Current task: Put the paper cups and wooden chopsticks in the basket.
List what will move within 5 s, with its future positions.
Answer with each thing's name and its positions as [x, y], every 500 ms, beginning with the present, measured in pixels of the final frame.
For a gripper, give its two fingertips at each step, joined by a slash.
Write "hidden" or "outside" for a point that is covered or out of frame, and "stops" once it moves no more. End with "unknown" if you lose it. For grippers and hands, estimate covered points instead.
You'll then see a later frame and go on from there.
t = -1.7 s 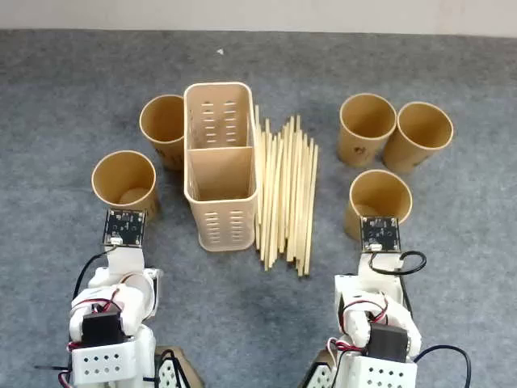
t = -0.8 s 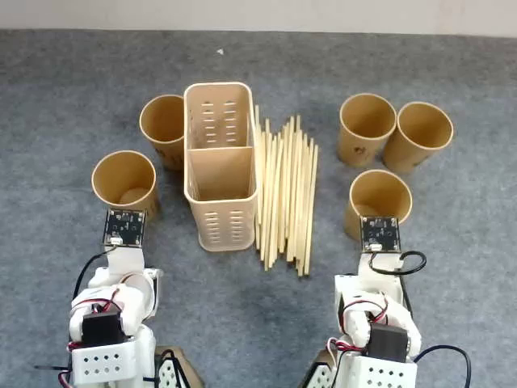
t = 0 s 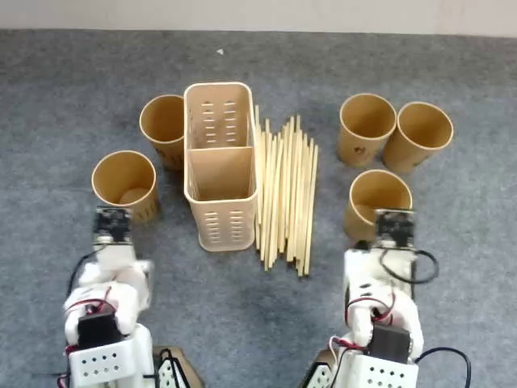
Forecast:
brown paper cup: [127, 187] [127, 187] [127, 187] [127, 187] [127, 187] [127, 189] [126, 184] [120, 152] [161, 138] [202, 124] [219, 120]
brown paper cup: [378, 205] [378, 205] [378, 205] [378, 205] [378, 205] [378, 205] [374, 204] [358, 200] [360, 200] [363, 200] [356, 183]
left gripper: [115, 268]/[124, 268] [61, 231]/[78, 230] [8, 194]/[32, 192] [65, 165]/[90, 161] [92, 187]/[115, 182] [100, 196]/[115, 192] [100, 187]/[106, 185] [90, 154]/[96, 153] [127, 138]/[133, 138] [164, 122]/[170, 122] [171, 113]/[189, 115]
right gripper: [362, 244]/[380, 247] [368, 252]/[385, 256] [373, 260]/[391, 265] [373, 260]/[391, 265] [377, 254]/[397, 260] [393, 225]/[421, 232] [385, 206]/[411, 210] [384, 206]/[391, 208] [387, 206]/[394, 207] [391, 205]/[398, 207] [389, 187]/[396, 189]

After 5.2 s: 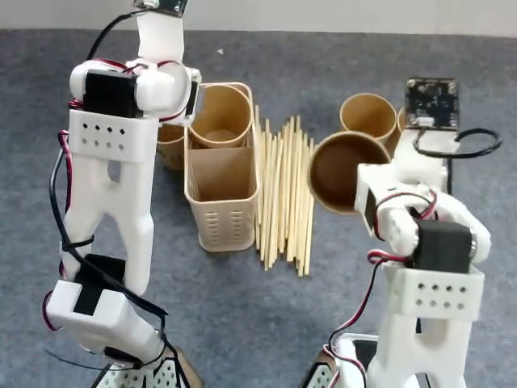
brown paper cup: [351, 172] [295, 122] [247, 106] [237, 109] [226, 113] [218, 116] stops
brown paper cup: [169, 131] [169, 131] [169, 131] [169, 131] [169, 131] [169, 131] [169, 131] [169, 131] [166, 127] [152, 105] [168, 93]
brown paper cup: [418, 136] [418, 136] [418, 136] [418, 136] [418, 136] [417, 136] [417, 136] [416, 137] [414, 134] [421, 111] [429, 80]
brown paper cup: [366, 129] [366, 129] [366, 129] [366, 129] [366, 129] [366, 129] [364, 129] [363, 129] [353, 131] [327, 144] [317, 150]
left gripper: [166, 112]/[192, 114] [48, 91]/[84, 87] [23, 115]/[53, 103] [51, 114]/[81, 103] [79, 114]/[108, 103] [104, 115]/[133, 105] [120, 121]/[145, 115] [136, 128]/[157, 124] [142, 127]/[158, 125] [124, 106]/[132, 105] [127, 95]/[133, 95]
right gripper: [386, 175]/[393, 176] [333, 123]/[340, 122] [281, 108]/[288, 106] [334, 115]/[354, 117] [386, 122]/[420, 128] [428, 128]/[471, 138] [427, 132]/[466, 142] [427, 135]/[461, 145] [427, 133]/[449, 141] [443, 112]/[454, 116] [460, 85]/[468, 87]

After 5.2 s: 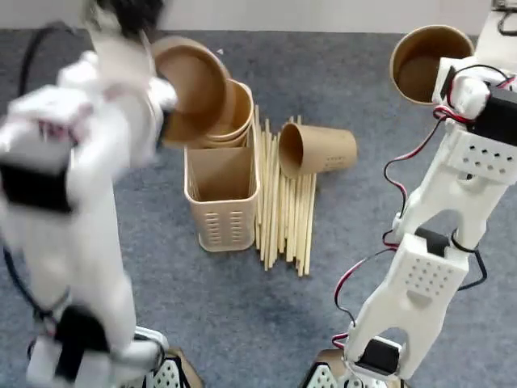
brown paper cup: [183, 91] [223, 95] [217, 104] [219, 109] stops
brown paper cup: [432, 65] [336, 80] [305, 84] [272, 87] [238, 91] [228, 95] [224, 99] [219, 103] stops
brown paper cup: [317, 150] [317, 150] [317, 150] [317, 150] [317, 150] [317, 150] [317, 150] [317, 150] [316, 150] [315, 150] [334, 121]
left gripper: [134, 93]/[141, 94] [181, 95]/[187, 96] [150, 88]/[197, 87] [99, 86]/[162, 78] [41, 92]/[95, 76] [33, 97]/[85, 81] [38, 101]/[89, 88] [43, 106]/[93, 94] [42, 120]/[89, 108] [41, 126]/[86, 113] [40, 126]/[85, 114]
right gripper: [468, 72]/[475, 74] [376, 83]/[383, 84] [347, 84]/[354, 85] [310, 87]/[319, 86] [270, 93]/[281, 90] [279, 107]/[298, 104] [301, 123]/[328, 119] [323, 139]/[358, 134] [305, 152]/[337, 144] [309, 154]/[326, 150] [348, 124]/[356, 124]

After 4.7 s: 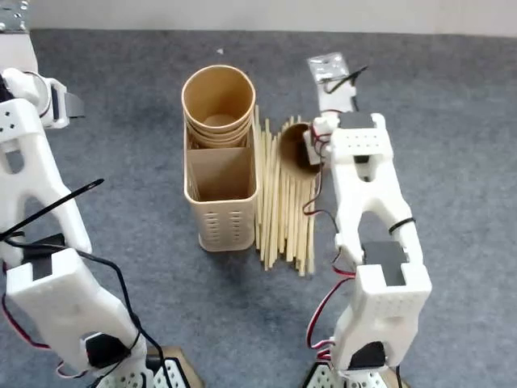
brown paper cup: [218, 103] [218, 103] [218, 103] [218, 103] [218, 106] [218, 106] [218, 106] [218, 106] [218, 108] [218, 112] [217, 115]
brown paper cup: [314, 150] [347, 103] [231, 88] [218, 116] [219, 116] [221, 99] [218, 100] [217, 100] [217, 103] [217, 108] [217, 111]
wooden chopstick: [312, 209] [317, 214] [320, 215] hidden hidden hidden hidden [321, 215] stops
left gripper: [40, 126]/[85, 113] [40, 126]/[85, 114] [40, 126]/[85, 114] [39, 126]/[82, 114] [39, 126]/[82, 114] [42, 124]/[86, 112] [55, 93]/[108, 79] [105, 94]/[166, 89] [125, 99]/[189, 97] [122, 103]/[183, 99] [93, 110]/[154, 101]
right gripper: [318, 152]/[327, 151] [368, 105]/[376, 106] [268, 91]/[275, 88] [250, 110]/[258, 108] [249, 110]/[256, 108] [241, 91]/[279, 79] [231, 86]/[279, 70] [313, 130]/[370, 123] [347, 170]/[404, 166] [339, 202]/[390, 195] [334, 218]/[378, 209]

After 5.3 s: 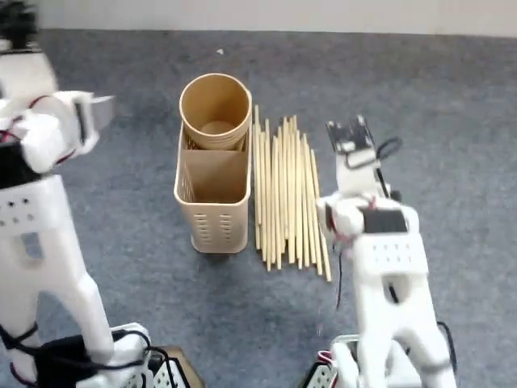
wooden chopstick: [321, 215] [321, 215] [322, 215] [329, 196] [318, 117] [247, 83] [223, 112] hidden [280, 205] stops
wooden chopstick: [313, 209] [313, 209] [317, 208] [323, 187] [312, 109] [240, 74] [216, 112] [220, 180] [196, 192] stops
left gripper: [53, 117]/[114, 103] [85, 182]/[127, 167] [93, 202]/[132, 191] [94, 213]/[132, 200] stops
right gripper: [333, 212]/[373, 204] [312, 202]/[341, 196] [313, 202]/[328, 199] [321, 184]/[330, 183] [309, 107]/[320, 106] [234, 54]/[248, 50] [214, 97]/[233, 89] [225, 97]/[271, 76] [295, 129]/[343, 121] [286, 200]/[321, 185] [272, 208]/[299, 193]

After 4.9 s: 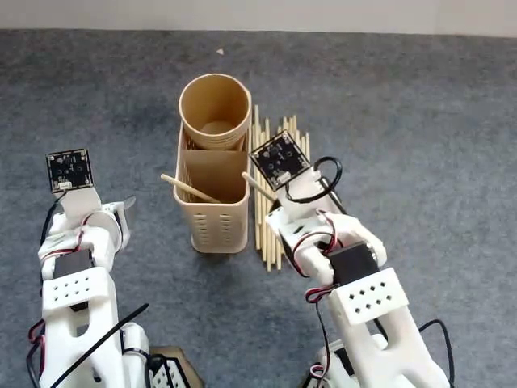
wooden chopstick: [279, 205] hidden [297, 201] [310, 166] [303, 190] [305, 196] [312, 182] [309, 123] [285, 74] [263, 83] [250, 97]
wooden chopstick: [308, 197] [308, 197] [308, 197] [308, 197] [308, 197] [310, 201] [316, 188] [322, 189] [318, 193] [318, 180] [318, 170]
wooden chopstick: [299, 200] [299, 200] [299, 200] [299, 200] [299, 200] [304, 203] [312, 192] [310, 231] [291, 242] [287, 242] [287, 242]
right gripper: [273, 207]/[304, 190] [269, 211]/[282, 204] [293, 195]/[301, 192] [305, 160]/[313, 158] [289, 168]/[318, 163] [296, 188]/[315, 184] [305, 174]/[317, 171] [303, 124]/[314, 122] [272, 51]/[288, 48] [252, 90]/[270, 85] [242, 131]/[261, 124]

